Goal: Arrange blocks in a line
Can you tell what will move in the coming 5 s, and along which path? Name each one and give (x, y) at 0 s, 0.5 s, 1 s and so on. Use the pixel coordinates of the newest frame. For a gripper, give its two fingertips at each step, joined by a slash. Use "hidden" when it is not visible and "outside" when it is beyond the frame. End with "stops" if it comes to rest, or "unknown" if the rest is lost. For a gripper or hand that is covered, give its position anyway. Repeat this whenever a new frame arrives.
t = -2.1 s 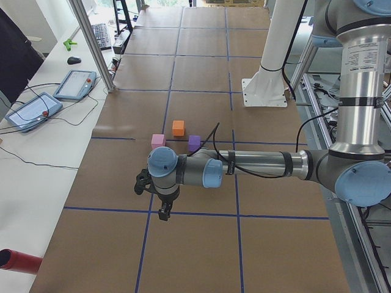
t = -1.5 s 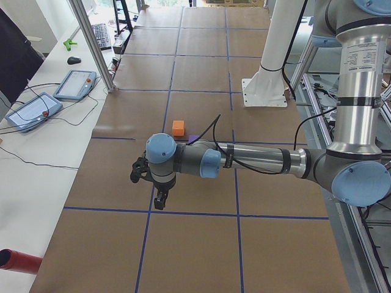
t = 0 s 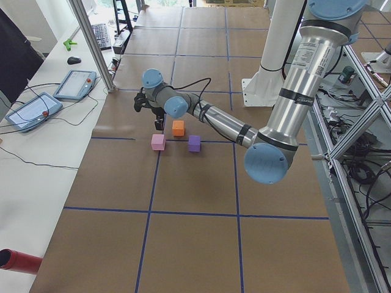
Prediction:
orange block: (178, 128) (178, 128) (178, 128) (178, 128) (178, 128) (178, 128) (177, 127) (177, 126) (173, 131) (172, 135) (172, 139)
robot's left gripper: (163, 130)/(166, 115) (176, 130)/(178, 116) (178, 131)/(180, 118) (180, 132)/(181, 120) (180, 133)/(181, 121) (179, 134)/(180, 122) (178, 133)/(179, 123) (177, 130)/(178, 123) (172, 132)/(173, 125) (171, 140)/(172, 133) (173, 146)/(174, 138)

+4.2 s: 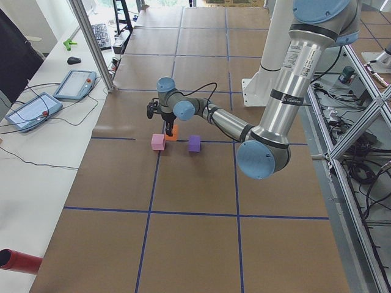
orange block: (171, 132) (172, 137) (172, 141) stops
robot's left gripper: (171, 135)/(172, 128) (171, 142)/(172, 134) (173, 146)/(174, 138) (172, 147)/(173, 139) (172, 146)/(173, 138) (172, 147)/(173, 138) (171, 147)/(173, 139) (172, 147)/(173, 138) (173, 147)/(174, 138) (173, 147)/(175, 138) (174, 147)/(176, 134)

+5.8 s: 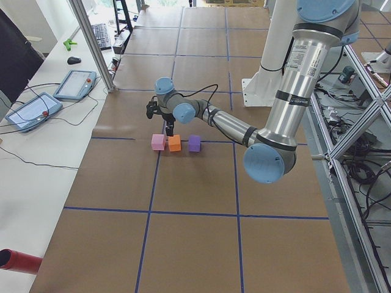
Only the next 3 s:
robot's left gripper: (172, 136)/(174, 122) (164, 141)/(167, 127) (150, 165)/(155, 149) (142, 203)/(150, 184) (155, 214)/(162, 193) (159, 211)/(164, 190) (158, 210)/(163, 189)

